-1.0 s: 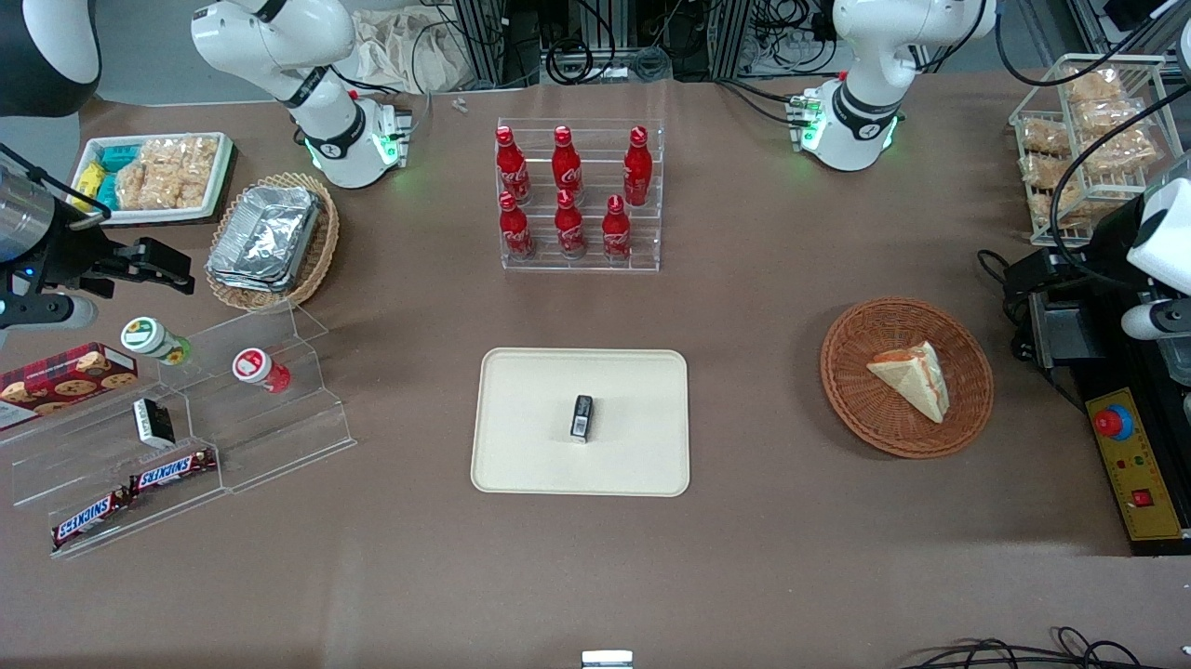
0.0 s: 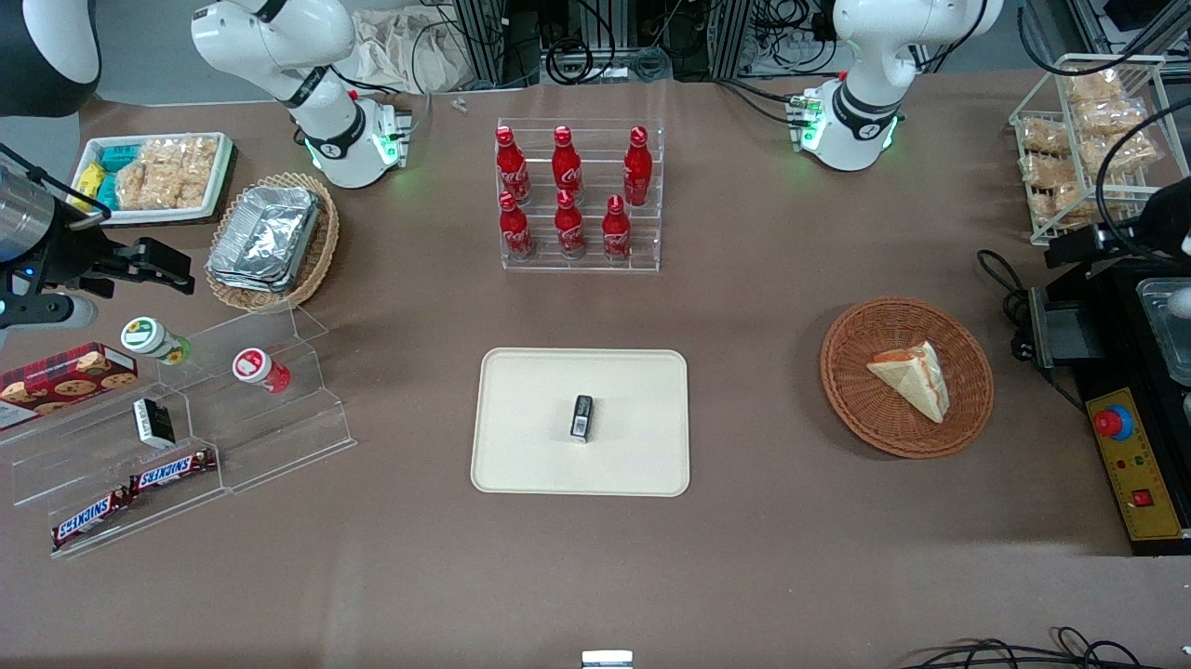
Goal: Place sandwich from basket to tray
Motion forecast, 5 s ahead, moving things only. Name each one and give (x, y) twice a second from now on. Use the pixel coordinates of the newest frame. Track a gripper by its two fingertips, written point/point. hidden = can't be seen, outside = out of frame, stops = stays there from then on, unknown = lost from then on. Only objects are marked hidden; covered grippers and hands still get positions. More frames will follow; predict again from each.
triangular sandwich: (914, 379) (914, 379) (913, 380) (912, 383) (913, 382) (914, 381) (911, 378) (918, 374) (877, 344) (742, 349) (716, 373)
right gripper: outside (968, 336)/(973, 329) (945, 354)/(952, 345) (904, 385)/(914, 374) (911, 376)/(921, 367) (918, 367)/(928, 360) (905, 380)/(915, 368) (909, 374)/(918, 363) (870, 336)/(878, 324) (737, 368)/(737, 334) (711, 392)/(708, 355)

